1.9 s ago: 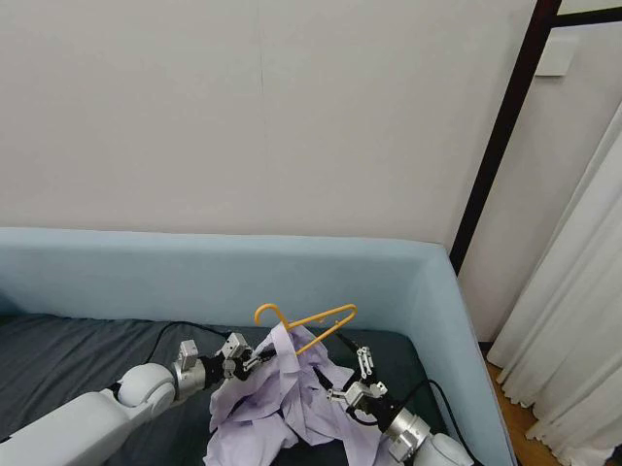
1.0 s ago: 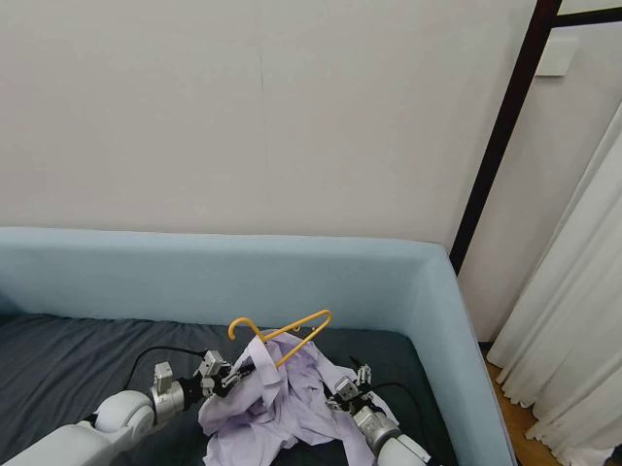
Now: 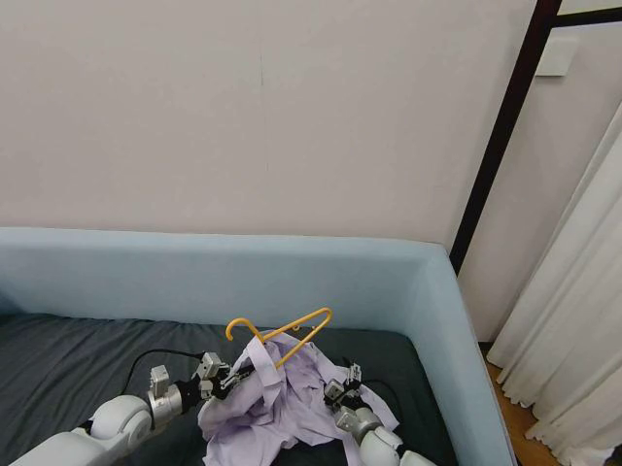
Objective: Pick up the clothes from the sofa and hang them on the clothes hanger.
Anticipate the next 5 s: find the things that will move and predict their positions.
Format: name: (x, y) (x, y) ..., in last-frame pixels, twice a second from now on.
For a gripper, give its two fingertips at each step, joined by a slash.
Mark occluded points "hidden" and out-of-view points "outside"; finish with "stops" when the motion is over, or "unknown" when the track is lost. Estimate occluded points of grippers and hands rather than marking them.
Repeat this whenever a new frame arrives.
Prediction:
lavender shirt: (287, 412) (285, 412) (285, 412) (286, 411) (284, 409) (283, 401) (282, 392) (289, 384) (310, 375) (322, 370) (320, 339)
orange clothes hanger: (268, 349) (265, 350) (262, 352) (262, 353) (258, 367) (250, 367) (242, 367) (263, 356) (306, 328) (324, 304) (320, 262)
robot's left gripper: (255, 364)/(255, 365) (251, 365)/(251, 365) (249, 367)/(250, 367) (249, 367)/(250, 368) (241, 381)/(241, 381) (222, 384)/(222, 384) (216, 378)/(216, 379) (244, 366)/(244, 366) (286, 335)/(286, 335) (307, 313)/(307, 314) (305, 269)/(305, 270)
robot's right gripper: (344, 359)/(327, 383) (342, 362)/(332, 375) (334, 367)/(334, 367) (339, 365)/(339, 365) (349, 346)/(349, 346) (357, 315)/(357, 315) (359, 300)/(359, 300) (351, 288)/(351, 288) (368, 276)/(368, 276) (370, 278)/(370, 279) (368, 311)/(368, 311)

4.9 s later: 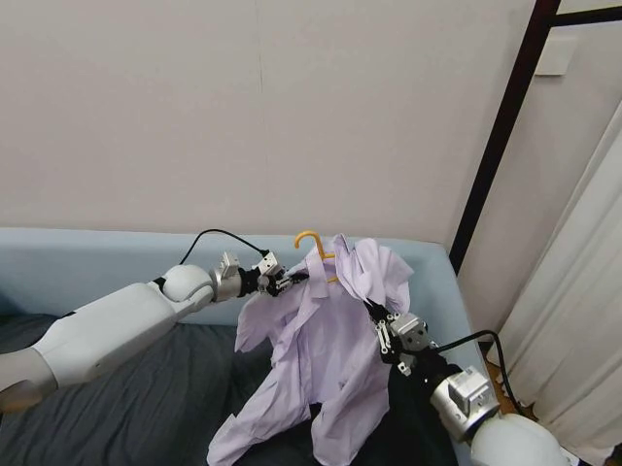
lavender shirt: (321, 345) (319, 325) (309, 321) (300, 319) (295, 322) (287, 330) (283, 332) (283, 332) (285, 331) (287, 331) (280, 334)
orange clothes hanger: (323, 266) (314, 249) (300, 245) (288, 243) (280, 250) (269, 267) (262, 272) (261, 270) (261, 268) (260, 266) (243, 272)
robot's left gripper: (306, 276)/(306, 276) (298, 259)/(298, 260) (283, 259)/(283, 260) (271, 249)/(271, 250) (263, 252)/(263, 253) (249, 270)/(249, 271) (244, 274)/(244, 275) (253, 271)/(253, 272) (255, 272)/(255, 272) (242, 269)/(242, 269) (229, 274)/(229, 274)
robot's right gripper: (368, 302)/(368, 302) (364, 328)/(363, 328) (356, 332)/(352, 334) (369, 321)/(344, 337) (427, 292)/(386, 301) (414, 287)/(383, 296) (390, 296)/(381, 299) (385, 297)/(384, 297) (398, 296)/(398, 296) (417, 296)/(417, 296) (414, 303)/(414, 303)

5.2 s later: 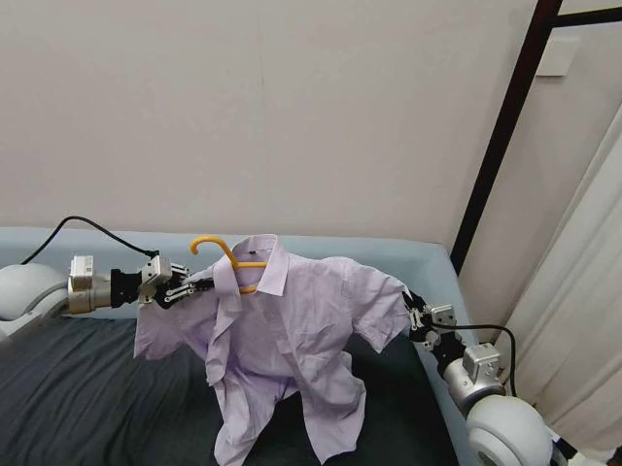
lavender shirt: (277, 335) (277, 333) (294, 335) (312, 343) (330, 355) (346, 368) (352, 373) (355, 372) (359, 353) (380, 329) (405, 336)
orange clothes hanger: (236, 275) (258, 264) (290, 267) (316, 278) (337, 294) (358, 307) (365, 312) (365, 309) (377, 284) (404, 249) (416, 255)
robot's left gripper: (218, 280)/(218, 281) (243, 266)/(243, 267) (273, 270)/(274, 270) (297, 280)/(297, 281) (323, 287)/(322, 287) (336, 298)/(336, 299) (344, 304)/(344, 304) (341, 299)/(340, 306) (331, 259)/(333, 289) (301, 232)/(317, 271) (301, 253)/(331, 284)
robot's right gripper: (410, 292)/(405, 293) (429, 270)/(399, 276) (407, 275)/(365, 295) (413, 278)/(383, 309) (419, 290)/(393, 324) (410, 311)/(395, 333) (401, 321)/(397, 325) (399, 320)/(397, 322) (409, 301)/(408, 303) (432, 274)/(431, 274) (451, 282)/(450, 283)

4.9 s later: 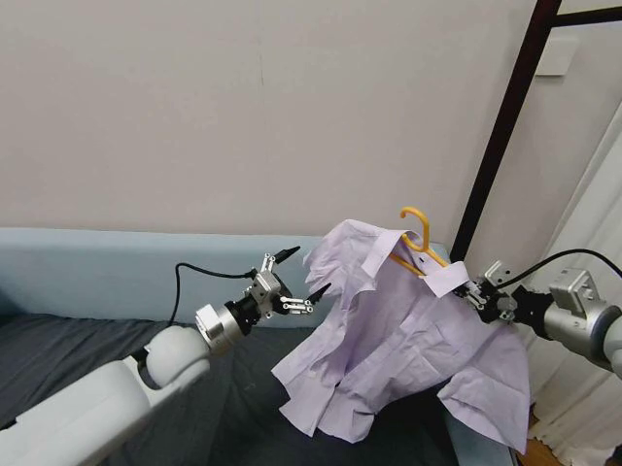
lavender shirt: (404, 336) (408, 334) (407, 335) (406, 335) (405, 335) (411, 335) (409, 330) (412, 328) (416, 313) (418, 313) (470, 272)
orange clothes hanger: (416, 255) (417, 251) (415, 254) (415, 254) (412, 256) (414, 253) (416, 249) (425, 247) (431, 225) (437, 232) (507, 187)
robot's left gripper: (298, 250)/(327, 283) (338, 260)/(374, 289) (353, 250)/(387, 270) (368, 253)/(384, 262) (378, 255)/(379, 256) (400, 274)/(400, 274) (352, 259)/(367, 266) (300, 275)/(337, 294) (224, 318)/(265, 327) (198, 360)/(243, 361) (198, 385)/(244, 384)
robot's right gripper: (448, 283)/(448, 284) (449, 281)/(448, 282) (445, 284)/(444, 285) (446, 283)/(446, 284) (445, 285)/(444, 285) (446, 283)/(446, 284) (446, 277)/(445, 278) (453, 279)/(452, 279) (453, 261)/(452, 261) (456, 266)/(455, 266) (523, 223)/(522, 223)

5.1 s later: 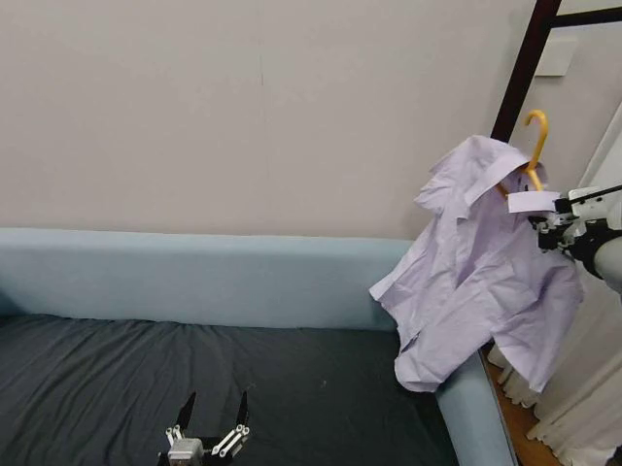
lavender shirt: (480, 264) (518, 247) (557, 230) (595, 214) (572, 201) (549, 189) (533, 178) (545, 169) (550, 160) (543, 156) (536, 162)
orange clothes hanger: (521, 178) hidden hidden hidden hidden hidden (585, 98) (582, 77) (581, 59) (581, 48) (580, 43)
robot's left gripper: (195, 396)/(242, 395) (202, 398)/(250, 397) (209, 402)/(257, 401) (222, 400)/(268, 402) (220, 399)/(266, 400) (219, 401)/(265, 402) (221, 402)/(266, 402) (223, 400)/(268, 401) (218, 402)/(263, 402) stops
robot's right gripper: (537, 216)/(536, 216) (618, 181)/(616, 181) outside outside outside (561, 151)/(559, 151) (591, 144)/(590, 144) (614, 128)/(612, 128) (601, 104)/(599, 104) (591, 72)/(590, 73) (594, 71)/(593, 72)

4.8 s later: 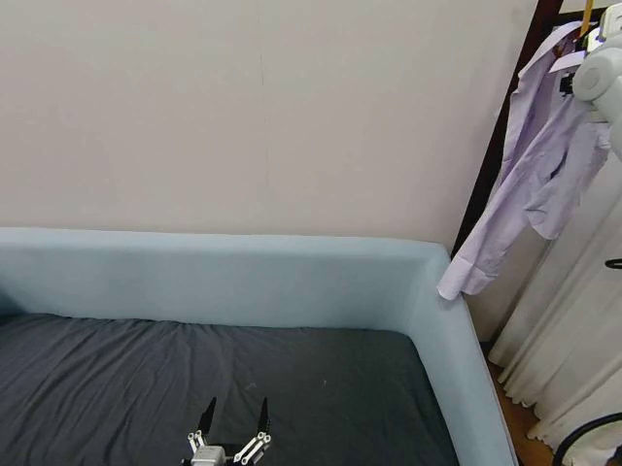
lavender shirt: (537, 157) (534, 168) (531, 175) (527, 178) (524, 181) (522, 185) (520, 188) (519, 192) (518, 192) (514, 193) (509, 194)
orange clothes hanger: (576, 42) (586, 45) (588, 50) (586, 56) (583, 62) (579, 66) (574, 69) (570, 72) stops
robot's left gripper: (216, 401)/(262, 401) (214, 401)/(262, 402) (212, 401)/(260, 401) (212, 402)/(260, 402) (212, 404)/(259, 403) (213, 405)/(260, 404) (215, 407)/(263, 407) (218, 408)/(266, 408) (211, 410)/(261, 408) (212, 410)/(261, 410) (207, 414)/(257, 414)
robot's right gripper: (590, 70)/(588, 70) (592, 85)/(590, 84) (569, 96)/(568, 96) (564, 95)/(563, 95) (565, 100)/(559, 99) (576, 94)/(540, 95) (574, 102)/(518, 105) (585, 102)/(530, 106) (554, 228)/(507, 230) (586, 324)/(529, 326) (581, 378)/(522, 378)

